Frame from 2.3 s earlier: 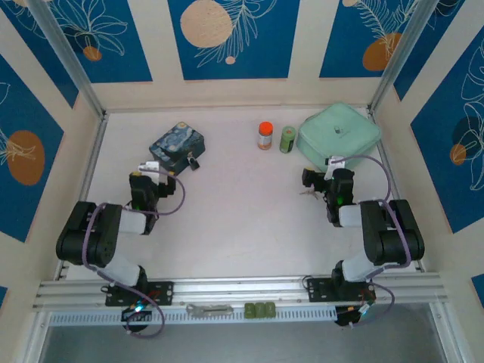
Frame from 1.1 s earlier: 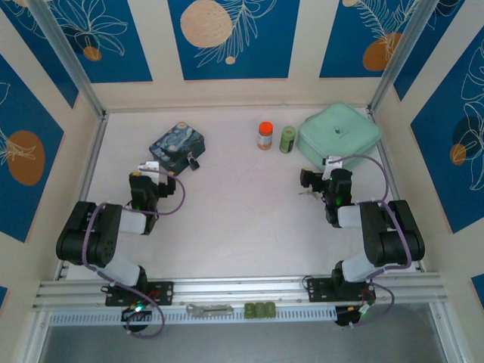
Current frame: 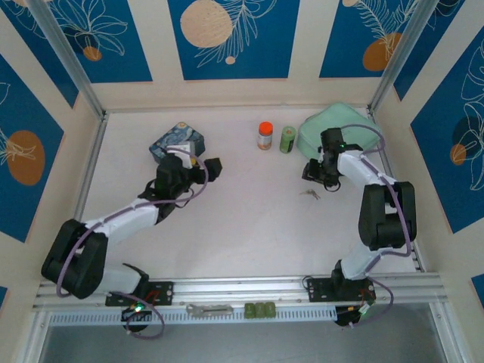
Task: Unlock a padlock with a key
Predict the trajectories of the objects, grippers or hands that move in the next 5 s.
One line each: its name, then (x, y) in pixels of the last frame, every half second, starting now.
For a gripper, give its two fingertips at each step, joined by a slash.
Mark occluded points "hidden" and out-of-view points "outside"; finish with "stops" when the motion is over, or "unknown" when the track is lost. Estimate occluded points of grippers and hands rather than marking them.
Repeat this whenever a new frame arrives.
small silver keys on a ring: (310, 194) (310, 194) (307, 196) (304, 199) (294, 198) (263, 188) (263, 196) (268, 201) (267, 200) (261, 198) hidden
left gripper: (218, 158)/(191, 157) (232, 161)/(205, 158) (235, 160)/(208, 157) (235, 158)/(207, 155) (238, 158)/(214, 162) (251, 163)/(237, 192) (243, 164)/(230, 192) (244, 162)/(230, 190) (243, 159)/(226, 187) (242, 159)/(224, 186) (240, 160)/(222, 186)
right gripper: (306, 177)/(328, 181) (302, 187)/(319, 193) (301, 192)/(313, 197) (301, 196)/(308, 198) (294, 196)/(298, 197) (266, 184)/(268, 186) (264, 191)/(270, 193) (265, 193)/(278, 196) (258, 194)/(271, 198) (256, 195)/(264, 198) (254, 198)/(259, 198)

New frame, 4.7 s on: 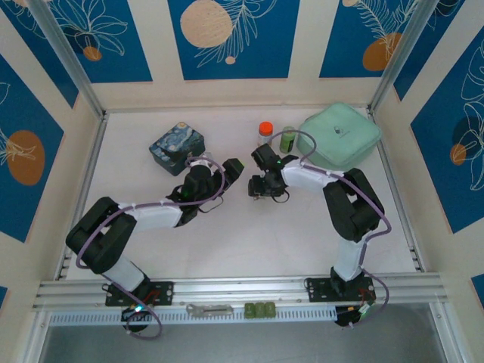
small silver keys on a ring: (259, 197) hidden hidden hidden (249, 200) (251, 201) (254, 196) (259, 188) (259, 184) (258, 181) (256, 172)
left gripper: (241, 160)/(224, 186) (240, 160)/(222, 186) (237, 160)/(219, 187) (235, 160)/(216, 186) (233, 158)/(213, 184) (232, 159)/(212, 185) (238, 165)/(224, 184) (248, 173)/(245, 180) (255, 178)/(254, 182) (259, 181)/(258, 183) (255, 173)/(255, 175)
right gripper: (256, 196)/(262, 197) (253, 200)/(258, 200) (254, 198)/(259, 198) (250, 199)/(256, 199) (247, 196)/(257, 197) (249, 198)/(257, 199) (254, 194)/(258, 196) (259, 186)/(261, 188) (259, 181)/(261, 183) (260, 174)/(262, 177) (268, 156)/(268, 161)

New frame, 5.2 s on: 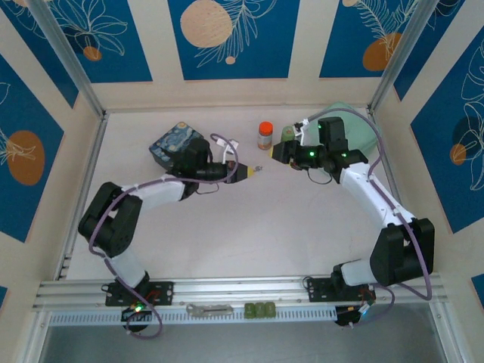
small silver keys on a ring: (256, 169) (255, 183) (253, 186) (253, 187) (253, 187) (254, 187) (250, 184) (248, 179) stops
left gripper: (254, 171)/(254, 172) (253, 182)/(253, 184) (251, 185)/(251, 187) (250, 185)/(250, 186) (250, 184)/(250, 186) (235, 177)/(226, 178) (208, 163)/(186, 162) (203, 157)/(184, 156) (202, 155)/(189, 156) (198, 157)/(194, 158) (203, 159)/(201, 162)
right gripper: (270, 150)/(270, 156) (259, 164)/(259, 167) (252, 175)/(253, 178) (250, 179)/(252, 183) (252, 182)/(253, 184) (253, 182)/(254, 184) (250, 178)/(251, 181) (248, 175)/(248, 177) stops

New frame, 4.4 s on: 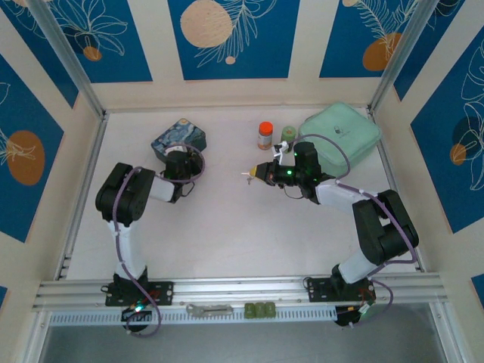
small black padlock: hidden hidden (208, 163) (218, 168) (228, 169) (232, 168) (233, 168) (235, 169) (235, 167) (233, 165) (240, 168)
blue patterned tin box: (178, 144) (183, 145) (188, 146) (205, 151) (221, 154) (227, 154) (229, 154) (230, 154) (231, 153) (229, 151) (236, 154)
left gripper: (197, 157)/(193, 157) (202, 159)/(200, 161) (207, 162)/(208, 165) (219, 167)/(220, 171) (229, 167)/(228, 172) (233, 165)/(231, 171) (235, 166)/(233, 172) (236, 167)/(234, 172) (236, 165)/(234, 171) (235, 162)/(233, 168) (241, 167)/(240, 173)

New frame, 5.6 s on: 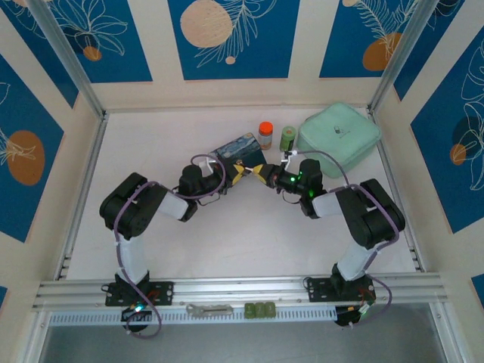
small silver keys on a ring: (251, 171) (256, 174) (254, 174) (251, 173) (249, 171) (247, 172) (245, 174) (241, 173) (244, 175) (247, 178) hidden
right gripper: (253, 169)/(253, 171) (257, 172)/(257, 174) (254, 172)/(254, 174) (252, 170)/(252, 173) (251, 168)/(250, 171) (249, 169)/(248, 171) (245, 172)/(244, 174) (242, 170)/(241, 173) (247, 171)/(247, 180) (252, 172)/(253, 186) (245, 173)/(247, 183)

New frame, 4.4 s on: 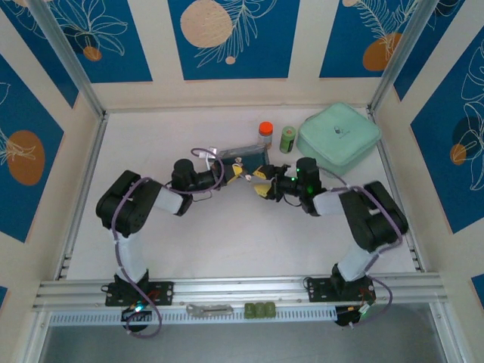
right gripper: (253, 172)/(254, 187) (246, 173)/(248, 184) (239, 173)/(242, 181) (232, 173)/(237, 179) (230, 173)/(233, 179) (235, 170)/(239, 176) (241, 167)/(244, 173) (241, 166)/(244, 171) (238, 167)/(242, 172) stops

